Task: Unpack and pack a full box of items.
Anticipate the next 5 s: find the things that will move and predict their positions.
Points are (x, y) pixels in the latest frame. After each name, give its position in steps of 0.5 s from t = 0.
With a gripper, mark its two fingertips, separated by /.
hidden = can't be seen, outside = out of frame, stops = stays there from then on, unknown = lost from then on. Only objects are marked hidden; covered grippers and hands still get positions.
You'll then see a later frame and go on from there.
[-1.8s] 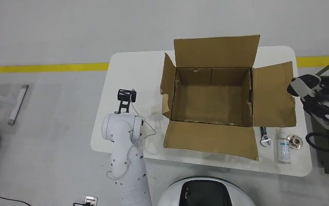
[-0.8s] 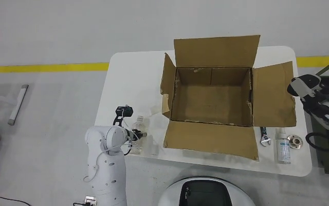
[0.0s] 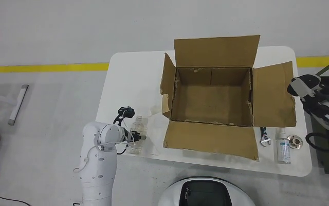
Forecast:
open cardboard box: (217, 96) (217, 96) (217, 96) (217, 96) (215, 97) (213, 98) (204, 104) (207, 106) stops
clear plastic water bottle: (136, 136) (137, 136) (135, 126) (136, 101) (141, 98) (145, 95) (166, 89) (188, 102) (189, 103) (191, 105) (192, 106)
robot's left gripper: (121, 133)/(146, 139) (128, 136)/(145, 139) (129, 126)/(140, 128) (130, 101)/(144, 104) (138, 95)/(153, 101) (139, 94)/(153, 99) (160, 87)/(175, 98) (181, 99)/(194, 109) (184, 100)/(196, 108) (184, 100)/(196, 108) (185, 105)/(198, 110)
robot's right gripper: (290, 80)/(291, 79) (290, 80)/(291, 79) (296, 76)/(296, 76) outside (291, 88)/(302, 94) (274, 93)/(274, 93) (265, 101)/(265, 101) (268, 104)/(268, 104) (287, 95)/(300, 96) (322, 87)/outside (322, 78)/outside

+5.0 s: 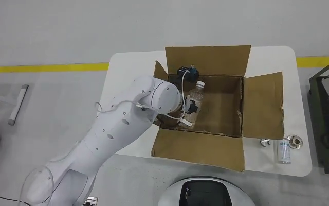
clear plastic water bottle: (192, 106) (190, 105) (187, 106) stops
robot's left gripper: (185, 105)/(198, 110) (182, 103)/(195, 106) (182, 106)/(194, 109) (173, 102)/(202, 110) (177, 81)/(210, 98) (146, 79)/(181, 91) (139, 89)/(172, 96) (142, 95)/(173, 100) (141, 89)/(174, 96) (127, 77)/(164, 84) (120, 77)/(157, 83)
robot's right gripper: (322, 78)/outside (323, 77)/(323, 77) (323, 78)/(323, 78) (322, 78)/(322, 78) (321, 79)/(321, 79) (313, 81)/(314, 81) (312, 84)/(313, 83) (306, 88)/(312, 85) (313, 88)/(320, 86) (327, 102)/(328, 102) (319, 113)/(320, 113)

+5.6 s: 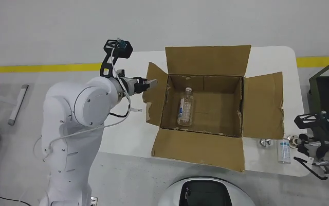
small white spray bottle: (283, 147) (283, 147) (282, 146) (288, 140) (299, 128) (294, 115) (268, 100) (244, 98) (222, 101) (205, 105) (199, 108)
robot's right gripper: (297, 141)/(301, 140) (283, 148)/(300, 145) (277, 150)/(297, 147) (273, 151)/(292, 147) (281, 146)/(289, 145) (328, 102)/outside (276, 99)/(281, 96) (219, 102)/(225, 102) (217, 104)/(222, 104) (200, 106)/(206, 107) (191, 108)/(204, 110)

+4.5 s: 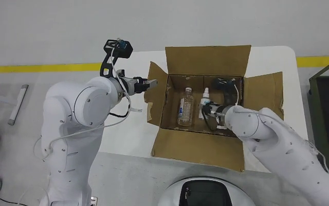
open cardboard box: (207, 106) (207, 106) (207, 106) (207, 106) (207, 106) (207, 106) (204, 105) (202, 105) stops
small white spray bottle: (205, 105) (199, 108) (199, 108) (198, 109) (198, 109) (198, 109) (197, 109) (195, 108) stops
green-handled adjustable wrench: (264, 129) hidden hidden (264, 129) (264, 129) (264, 129) (264, 129) (264, 129) (264, 129) (267, 126) (278, 124)
robot's right gripper: (200, 106)/(206, 107) (191, 108)/(204, 110) (198, 91)/(216, 95) (305, 67)/(324, 77) (297, 114)/(327, 118) (278, 126)/(300, 127) (263, 126)/(279, 126) (260, 127)/(274, 126) (261, 127)/(271, 127) (267, 127)/(267, 127) (281, 117)/(281, 117)

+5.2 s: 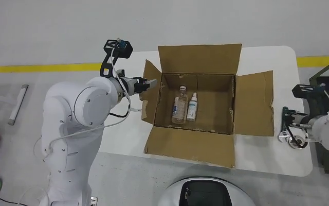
green-handled adjustable wrench: (284, 125) (284, 125) (284, 125) (284, 125) (284, 125) (284, 125) (284, 125) (284, 125) (289, 112) (281, 103) (252, 101)
robot's right gripper: (285, 116)/(286, 116) (297, 117)/(297, 117) (302, 119)/(315, 120) (286, 119)/(303, 119) (283, 122)/(298, 123) (282, 122)/(295, 122) (281, 122)/(294, 123) (281, 123)/(290, 123) (282, 120)/(284, 121) (306, 88)/(307, 88) (266, 86)/(267, 86)

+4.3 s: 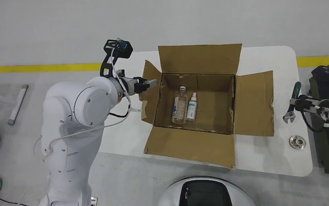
green-handled adjustable wrench: (293, 103) (264, 102) (235, 101) (210, 101) (204, 105) stops
robot's right gripper: (292, 101)/(294, 102) (295, 80)/(296, 80) (230, 92)/(231, 92) (208, 98)/(210, 99) (194, 100)/(209, 101) (196, 89)/(218, 91) (239, 63)/(276, 68) (296, 82)/outside (290, 124)/outside (287, 128)/outside (293, 139)/(324, 139)

